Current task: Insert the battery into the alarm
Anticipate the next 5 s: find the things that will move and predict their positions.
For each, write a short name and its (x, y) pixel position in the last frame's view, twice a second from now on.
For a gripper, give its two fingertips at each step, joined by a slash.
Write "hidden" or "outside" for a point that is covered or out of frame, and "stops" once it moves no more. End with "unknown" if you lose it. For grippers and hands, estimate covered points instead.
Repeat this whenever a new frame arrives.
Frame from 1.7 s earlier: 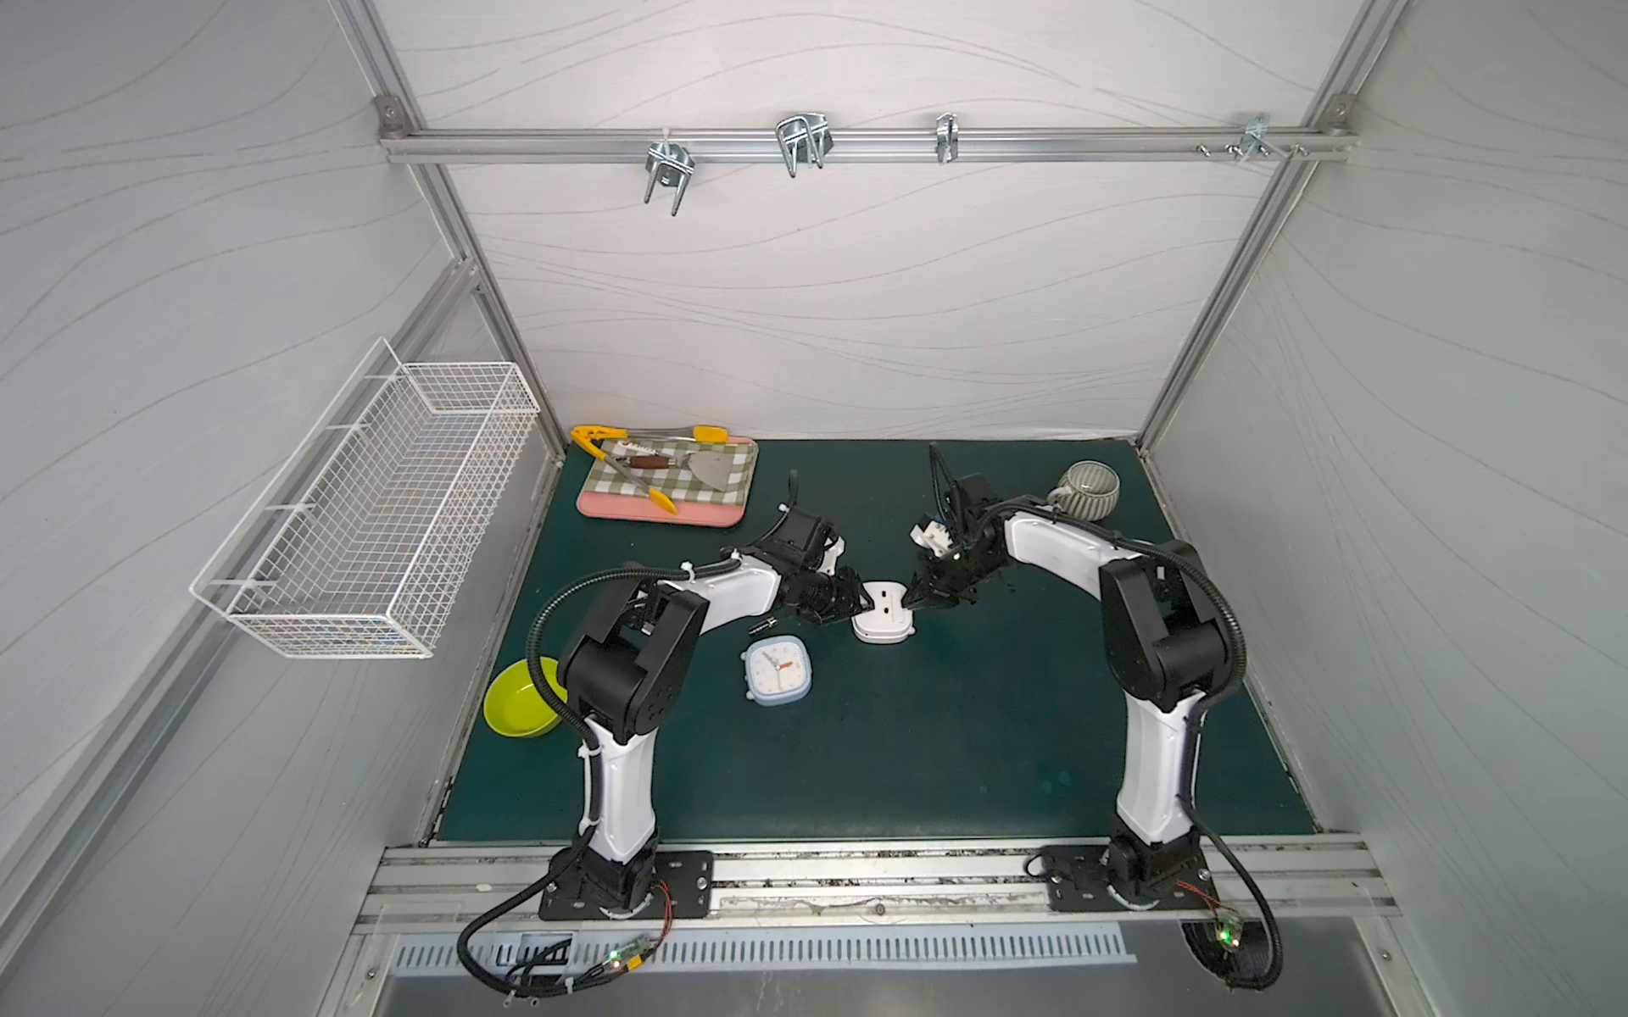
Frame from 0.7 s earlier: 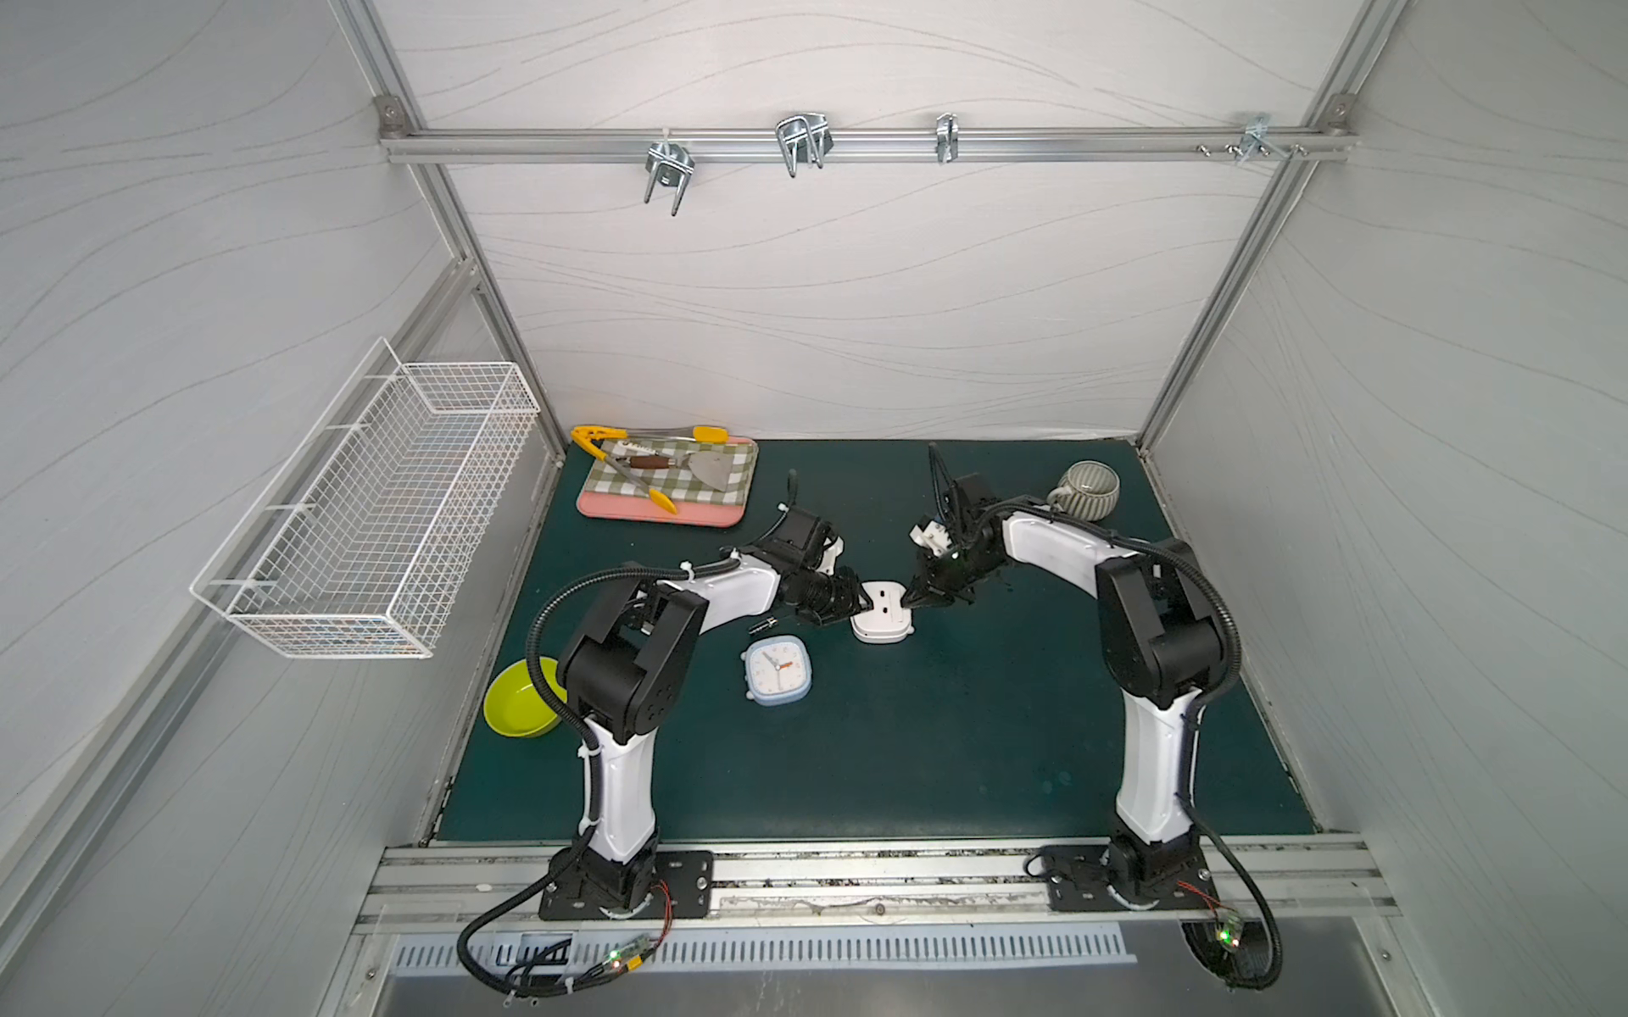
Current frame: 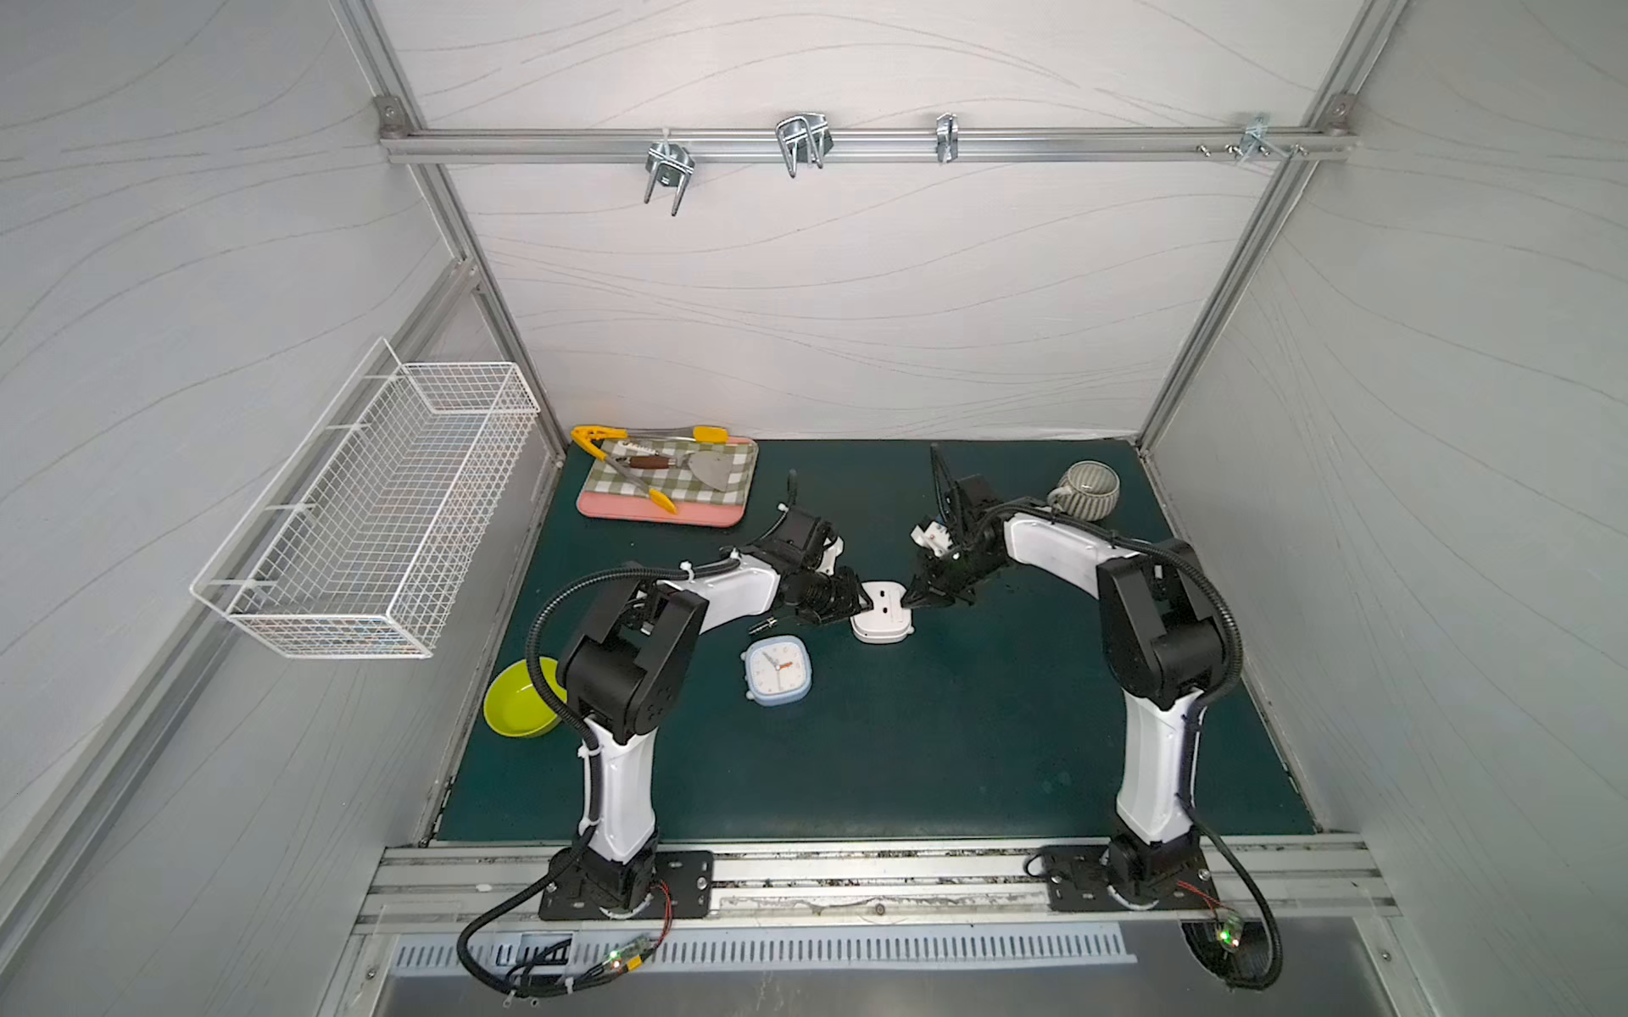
left gripper: (872, 603)/(867, 610) (872, 603)/(867, 610) (872, 603)/(867, 610) (872, 603)/(867, 610) (872, 603)/(867, 610) (872, 603)/(867, 610) (872, 590)/(870, 597) (827, 572)/(824, 581) (809, 564)/(806, 575) stops
right gripper: (900, 597)/(903, 605) (899, 597)/(901, 605) (896, 597)/(898, 605) (893, 596)/(895, 604) (902, 599)/(905, 606) (902, 604)/(906, 611) (898, 595)/(903, 605) (869, 608)/(878, 612) (854, 611)/(864, 615) stops

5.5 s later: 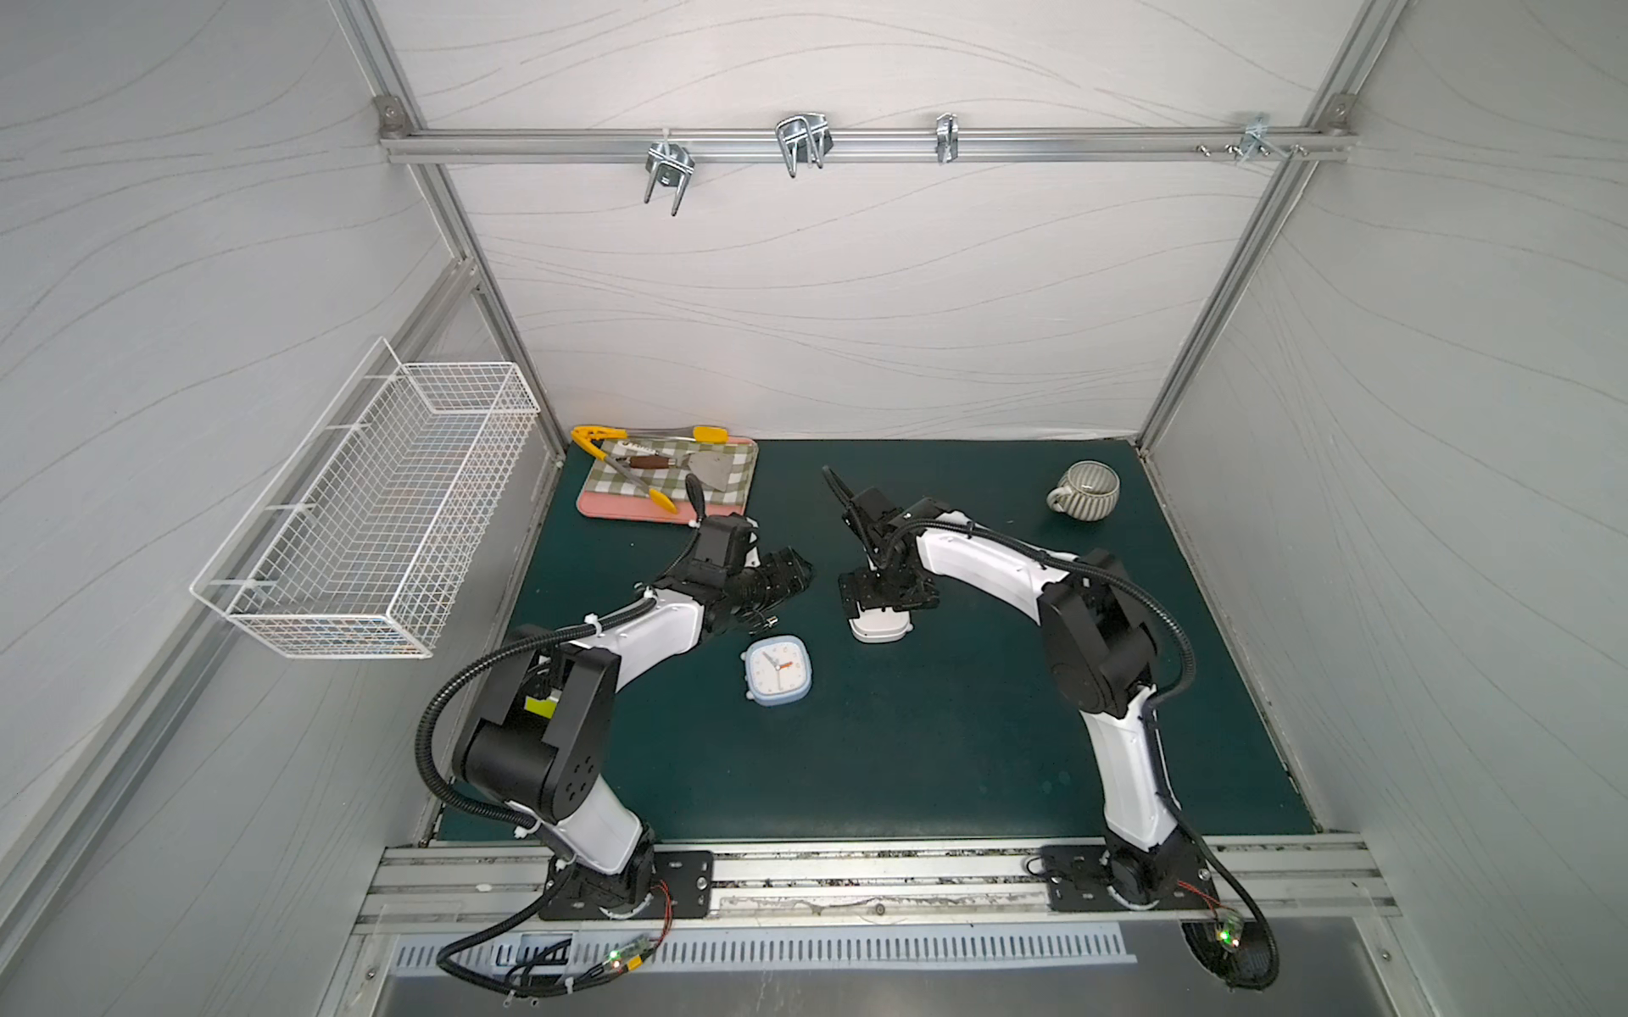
white alarm clock: (880, 610) (880, 610) (879, 609) (877, 604) (875, 597) (875, 595) (870, 590) (864, 571) (891, 567) stops
left gripper: (811, 567)/(809, 577) (814, 567)/(811, 577) (843, 553)/(831, 576) (863, 547)/(843, 581) (863, 556)/(839, 594) (859, 560)/(838, 597) (857, 563)/(841, 593) (863, 562)/(858, 581) (887, 560)/(888, 581) stops
right gripper: (847, 610)/(857, 615) (847, 610)/(857, 615) (852, 609)/(863, 615) (854, 603)/(867, 613) (852, 592)/(867, 607) (852, 589)/(867, 604) (870, 576)/(886, 594) (922, 544)/(941, 577) (928, 539)/(943, 595) (922, 543)/(931, 591) (921, 549)/(932, 582)

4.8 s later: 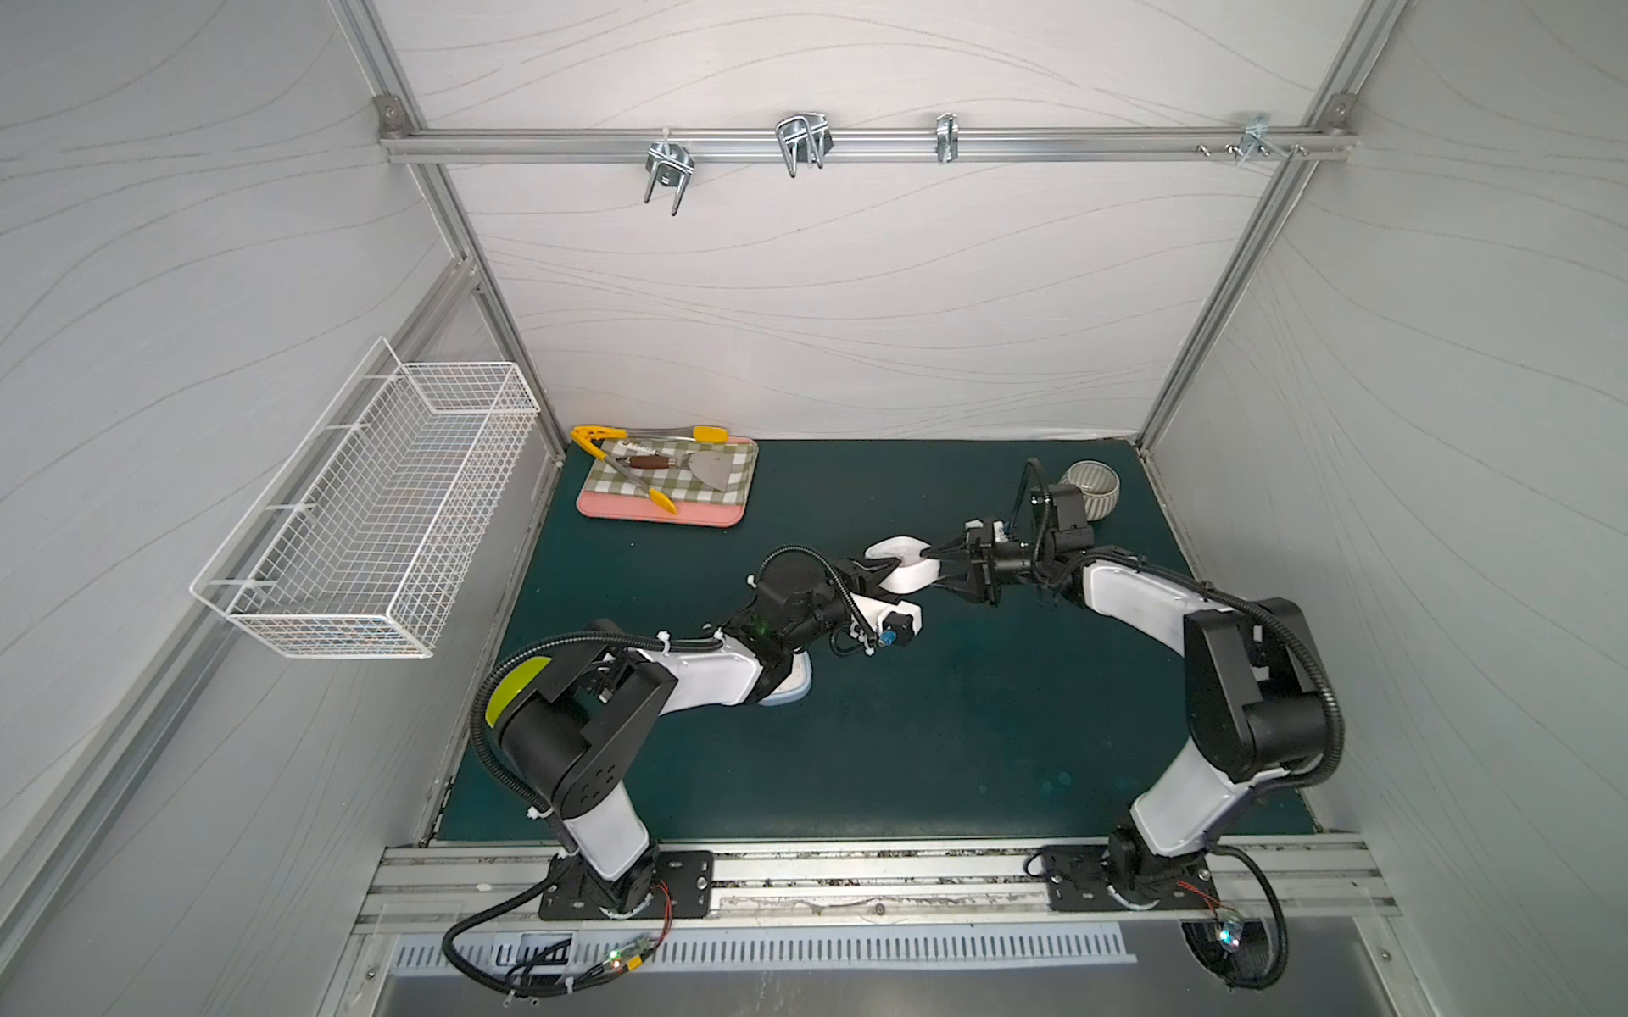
white alarm clock: (900, 564) (907, 560) (917, 542) (924, 527) stops
light blue alarm clock: (776, 669) (776, 669) (776, 669) (776, 669) (776, 669) (776, 669) (793, 665) (825, 659) (857, 653) stops
left gripper: (898, 562)/(895, 582) (903, 554)/(909, 596) (877, 572)/(893, 617) (828, 573)/(839, 611) (778, 570)/(790, 609) (761, 598)/(776, 633) (780, 622)/(787, 647) (807, 629)/(808, 650) (834, 636)/(829, 653) stops
right gripper: (921, 549)/(931, 585) (928, 547)/(938, 579) (931, 531)/(944, 557) (930, 517)/(946, 541) (934, 526)/(957, 563) (947, 534)/(980, 577) (939, 548)/(975, 582) (912, 579)/(943, 606) (885, 610)/(911, 631) (870, 629)/(894, 650) (863, 631)/(883, 649)

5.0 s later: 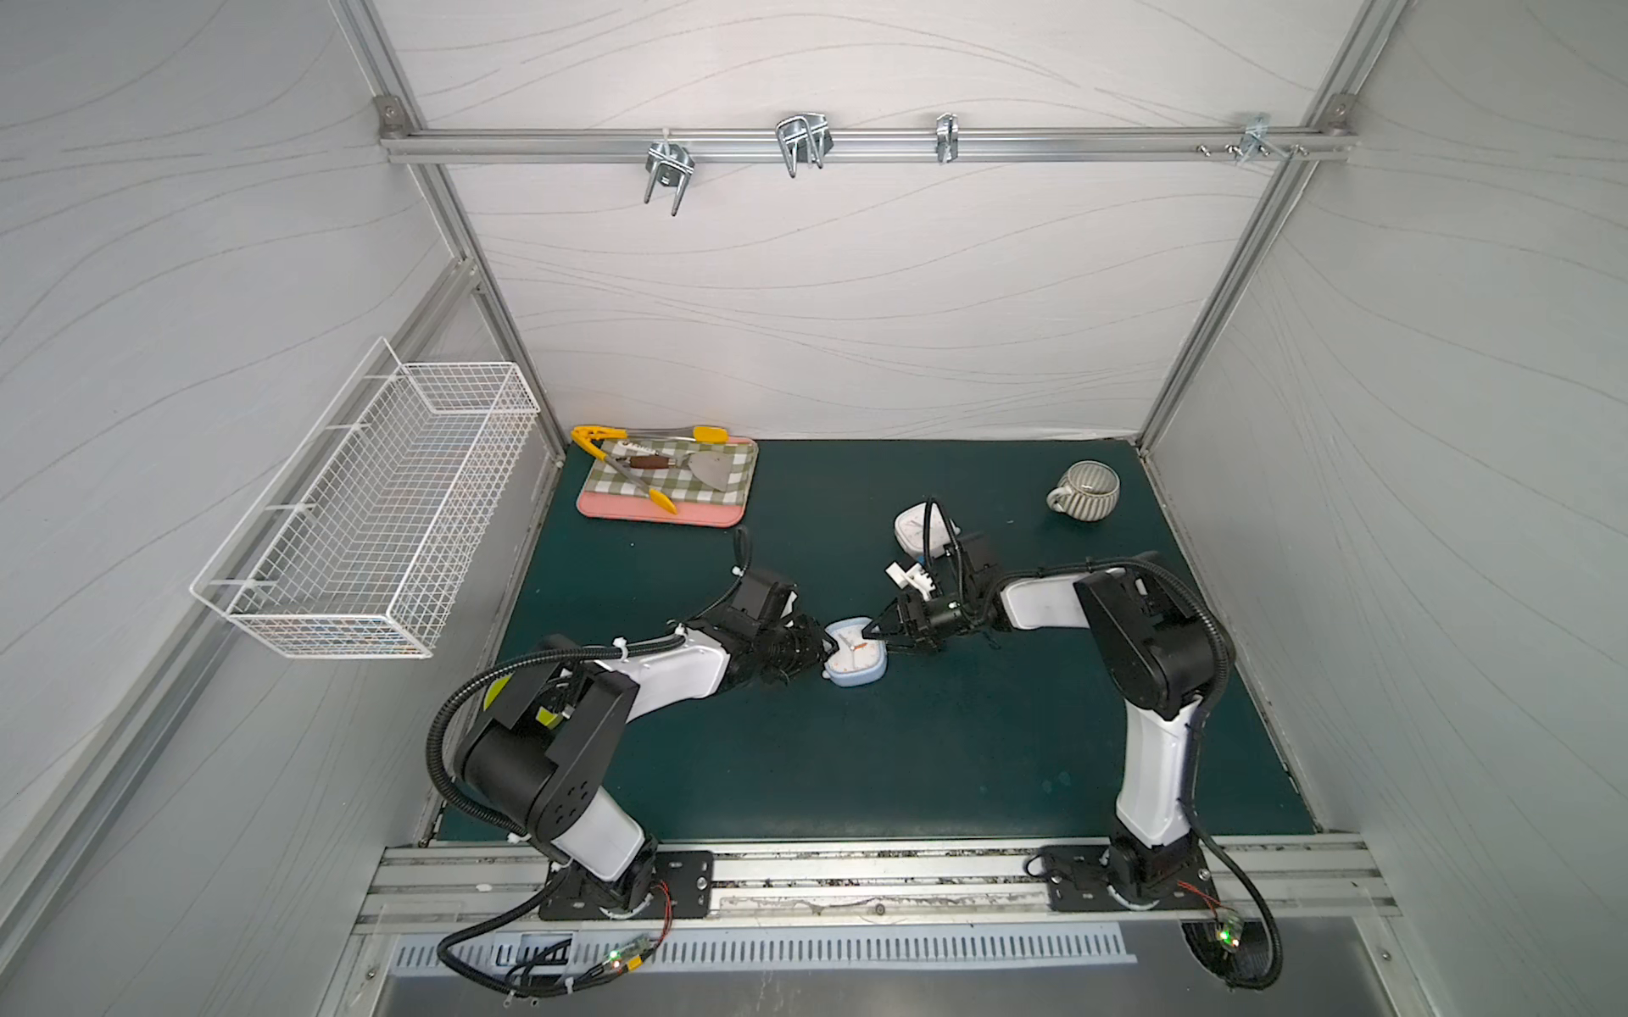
light blue alarm clock: (852, 651) (853, 648) (871, 631) (915, 608) (920, 616) (904, 623) (911, 628) (916, 633) (915, 634) (896, 645) (880, 655)
light blue battery cover: hidden hidden hidden hidden hidden hidden hidden hidden (927, 621) (909, 635) (897, 650)
left gripper: (834, 641)/(832, 653) (830, 631)/(828, 648) (811, 608)/(817, 635) (789, 594)/(798, 620) (778, 590)/(791, 616) (756, 585)/(771, 613) (756, 585)/(771, 613) (759, 586)/(776, 614) (809, 600)/(817, 628) (813, 601)/(820, 628) (836, 603)/(839, 627)
right gripper: (862, 631)/(883, 648) (864, 628)/(882, 644) (880, 615)/(897, 630) (905, 597)/(927, 609) (893, 620)/(922, 619) (873, 650)/(901, 636) (880, 667)/(908, 644) (879, 675)/(915, 650) (924, 594)/(934, 604) (891, 625)/(899, 633) (902, 624)/(908, 634)

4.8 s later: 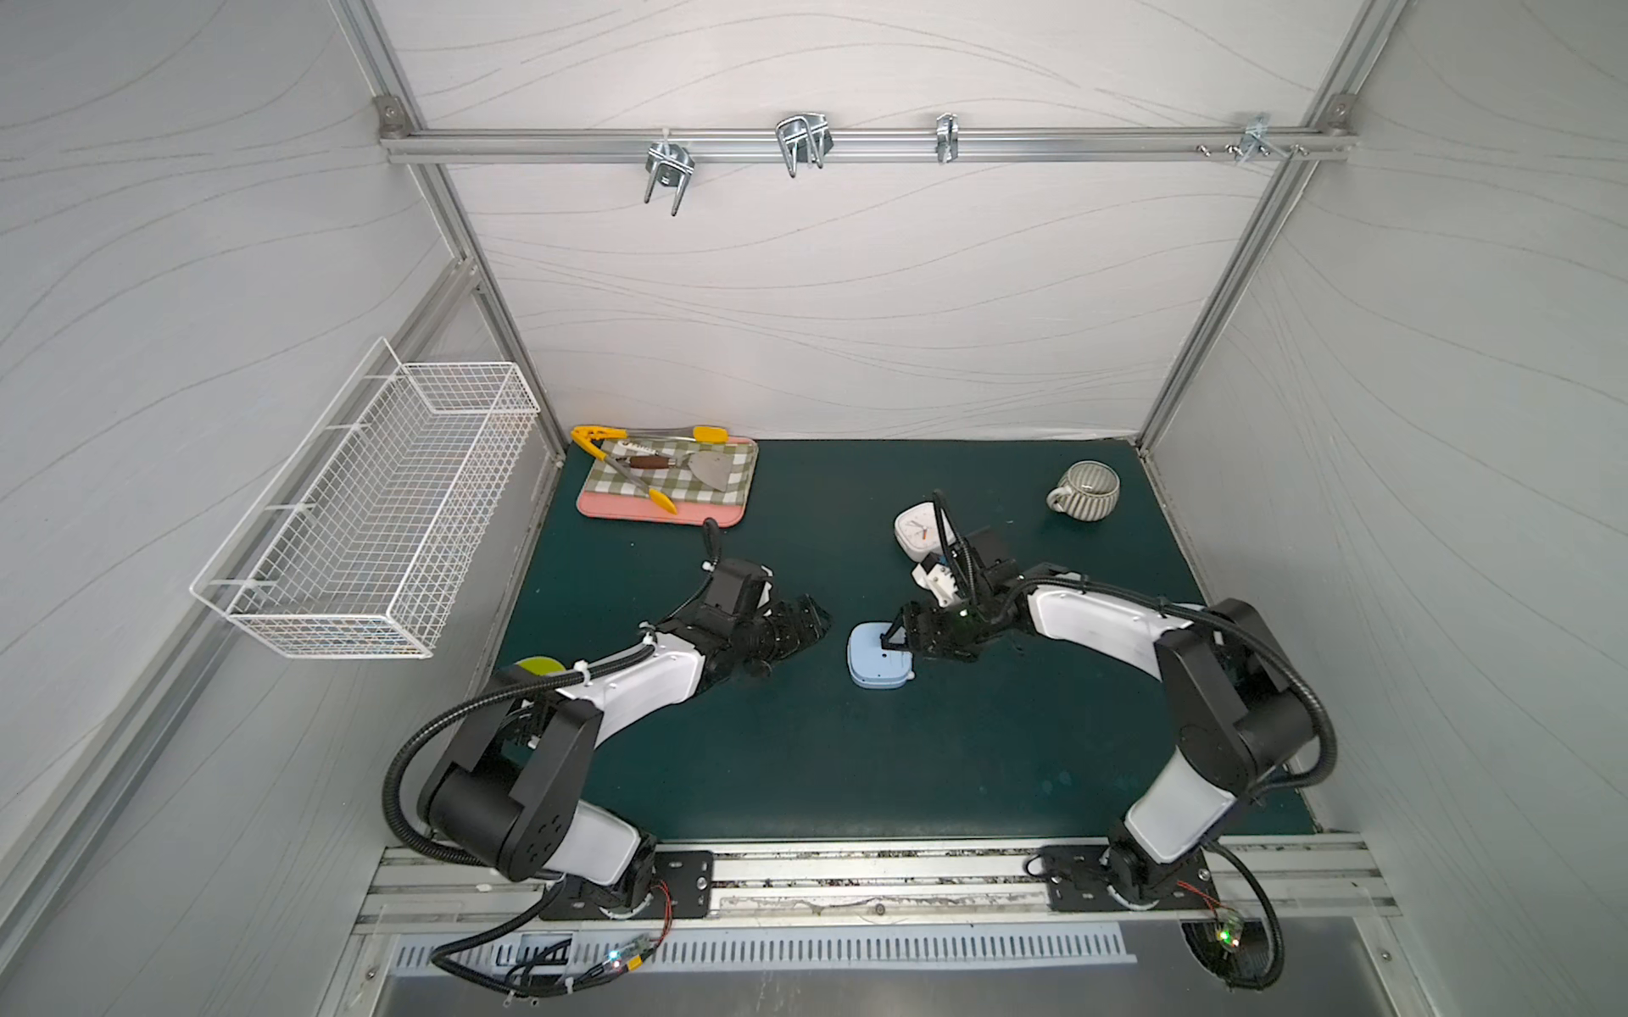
left gripper: (822, 605)/(827, 631) (852, 600)/(852, 623) (872, 651)/(867, 661) (870, 653)/(865, 661) (866, 652)/(861, 659) (865, 651)/(860, 659) (865, 651)/(860, 659) (858, 648)/(853, 656) (831, 632)/(827, 642) (814, 622)/(811, 632) (812, 624)/(810, 635)
right gripper: (880, 638)/(885, 648) (926, 608)/(933, 618) (900, 638)/(906, 646) (893, 638)/(898, 646) (889, 635)/(894, 642) (883, 632)/(888, 639) (878, 630)/(883, 637) (876, 628)/(884, 636) (871, 632)/(892, 637) stops

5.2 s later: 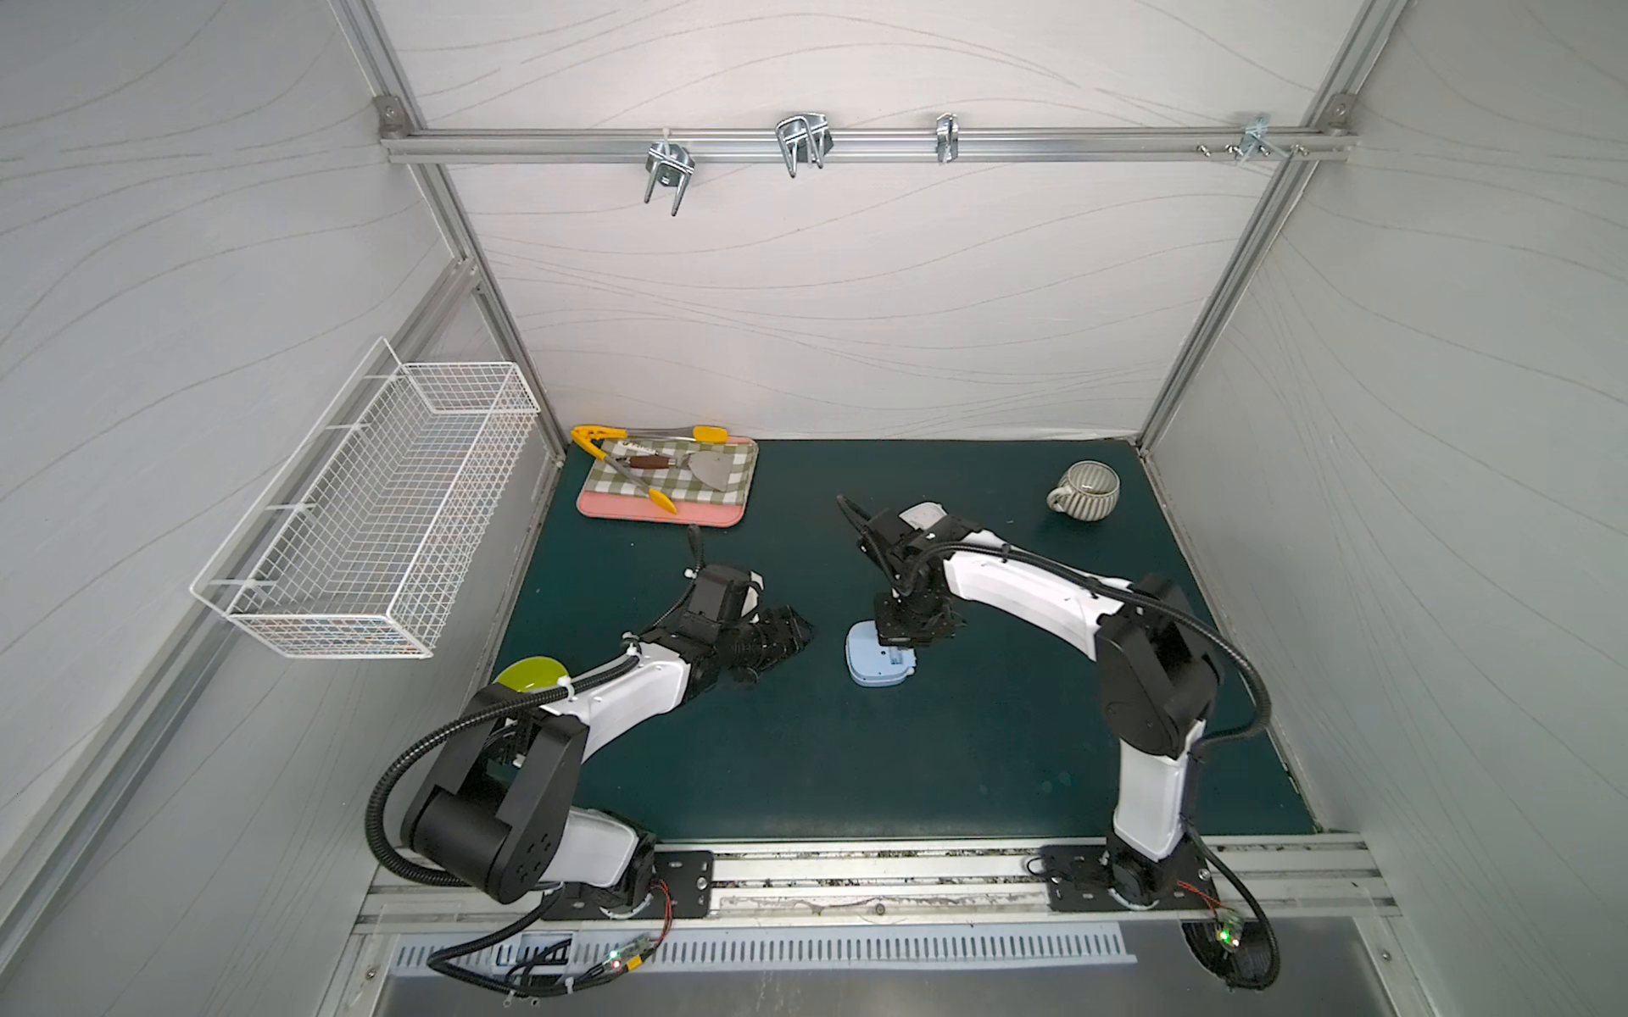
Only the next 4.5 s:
light blue battery cover: (898, 641) (981, 632) (997, 631) stops
small dark battery: hidden hidden (763, 625) (763, 625) (764, 626) (765, 627) (779, 623) (811, 610) (832, 605) (842, 605)
left gripper: (811, 625)/(809, 636) (807, 594)/(805, 612) (790, 606)/(769, 622) (774, 624)/(757, 634) (771, 629)/(757, 636) (771, 630)/(759, 636) (783, 625)/(774, 632) (814, 613)/(808, 622) (834, 608)/(829, 617) (845, 608)/(839, 615)
right gripper: (885, 641)/(906, 643) (972, 628)/(990, 633) (985, 619)/(1013, 631) (972, 612)/(1005, 626) (967, 607)/(1000, 623) (965, 603)/(996, 620) (944, 597)/(973, 615) (893, 590)/(917, 608) (861, 588)/(879, 605) (845, 591)/(856, 605)

